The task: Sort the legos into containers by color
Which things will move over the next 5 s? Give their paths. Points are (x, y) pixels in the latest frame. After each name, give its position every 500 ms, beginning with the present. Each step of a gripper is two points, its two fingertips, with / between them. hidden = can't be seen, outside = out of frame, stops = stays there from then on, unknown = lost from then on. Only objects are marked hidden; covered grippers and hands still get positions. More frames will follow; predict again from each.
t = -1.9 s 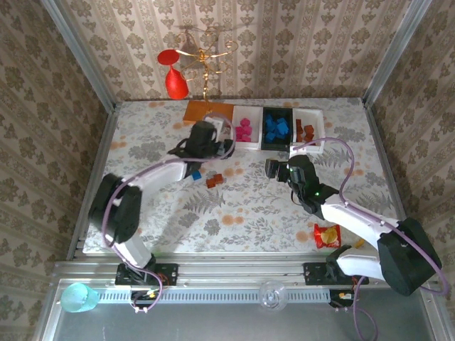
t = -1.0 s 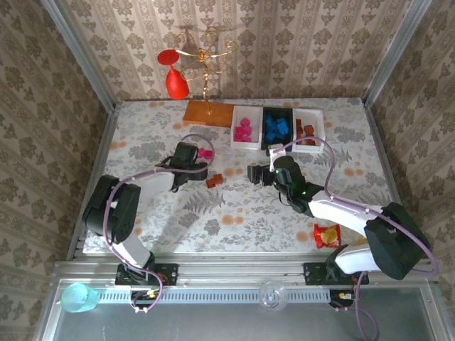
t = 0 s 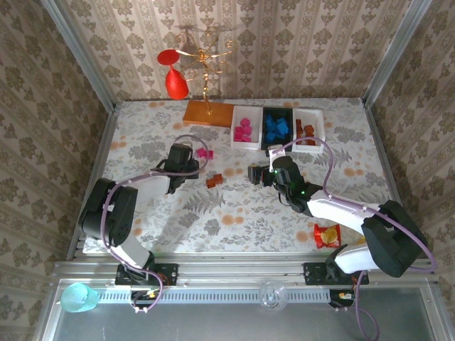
blue lego brick: hidden (246, 130) (269, 129) hidden (278, 131) stops
robot's left gripper: (187, 165)/(195, 165) (229, 136)/(236, 138) (264, 128)/(271, 131) (276, 119)/(286, 124) (252, 125)/(265, 131) (188, 151)/(203, 151) (188, 154)/(201, 154) (191, 154)/(203, 154) (195, 149)/(207, 149) (197, 145)/(209, 145) (200, 146)/(208, 146)
robot's right gripper: (253, 166)/(274, 162) (263, 163)/(287, 161) (283, 160)/(307, 162) (286, 160)/(311, 162) (284, 163)/(308, 165) (245, 170)/(267, 165) stops

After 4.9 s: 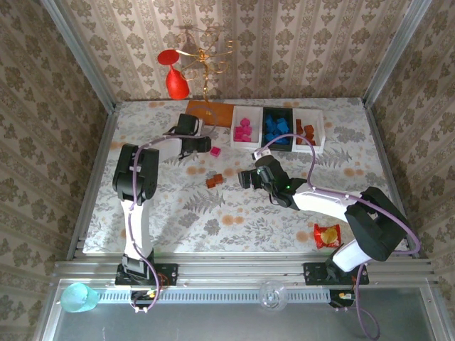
robot's left gripper: (199, 145)/(208, 145) (214, 135)/(222, 136) (244, 118)/(252, 120) (247, 114)/(261, 117) (207, 142)/(223, 146) (207, 152)/(222, 156) (211, 149)/(222, 152) (210, 151)/(217, 152) (234, 132)/(240, 134) (251, 117)/(259, 119) (244, 123)/(255, 127)
robot's right gripper: (244, 172)/(267, 166) (251, 169)/(274, 164) (269, 165)/(293, 164) (269, 164)/(293, 164) (250, 169)/(273, 165) (239, 172)/(260, 165) (236, 174)/(257, 166) (237, 173)/(258, 166) (250, 161)/(275, 155) (259, 156)/(285, 152) (262, 157)/(288, 154)

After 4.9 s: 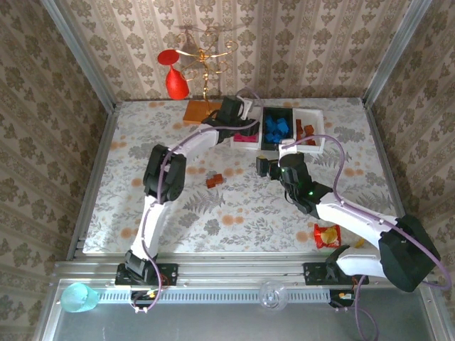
brown lego brick: (210, 183) (210, 183) (210, 183) hidden hidden hidden (272, 148) (294, 132) (305, 124) (309, 123) (309, 123)
robot's left gripper: (246, 122)/(257, 125) (193, 140)/(206, 141) (175, 156)/(188, 155) (174, 156)/(187, 154) (172, 154)/(186, 153) (171, 154)/(184, 153) (179, 152)/(192, 151) (215, 150)/(228, 154) (217, 149)/(230, 153) (201, 154)/(216, 156) (178, 162)/(192, 161)
robot's right gripper: (263, 157)/(288, 154) (236, 181)/(257, 173) (211, 192)/(227, 184) (208, 190)/(221, 184) (203, 186)/(215, 181) (205, 185)/(212, 181) (232, 171)/(239, 168) (303, 130)/(309, 133) (303, 114)/(313, 119) (272, 135)/(288, 136) (219, 176)/(236, 168)

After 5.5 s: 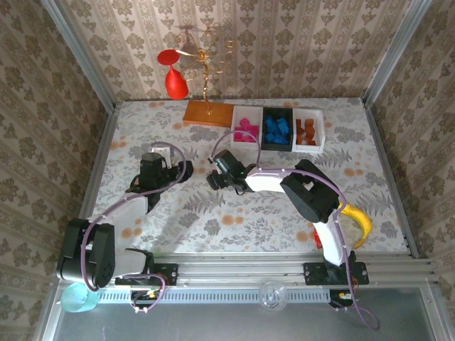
robot's left gripper: (175, 165)/(190, 163) (175, 165)/(190, 163) (191, 163)/(205, 164) (231, 154)/(243, 158) (248, 144)/(261, 150) (248, 141)/(262, 148) (245, 141)/(259, 148) (234, 143)/(249, 150) (170, 145)/(192, 146) (126, 159)/(152, 154) (134, 167)/(159, 166)
robot's right gripper: (213, 178)/(226, 170) (216, 173)/(224, 168) (232, 172)/(240, 168) (276, 150)/(283, 151) (303, 131)/(311, 133) (302, 126)/(309, 128) (303, 127)/(310, 128) (304, 123)/(317, 126) (305, 136)/(332, 139) (325, 157)/(352, 163) (318, 159)/(344, 162)

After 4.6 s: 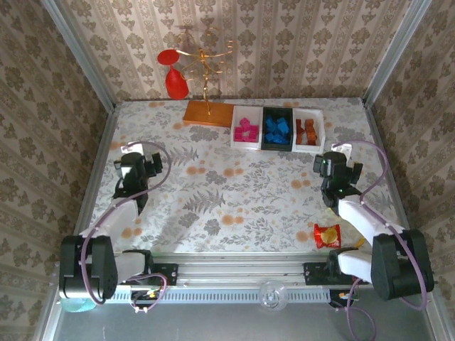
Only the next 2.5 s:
robot's left gripper: (126, 159)/(152, 155) (134, 167)/(159, 166) (138, 163)/(163, 163) stops
robot's right gripper: (325, 157)/(352, 163) (318, 158)/(344, 162) (319, 158)/(346, 161) (315, 155)/(341, 156) (317, 158)/(342, 160) (303, 161)/(327, 162)

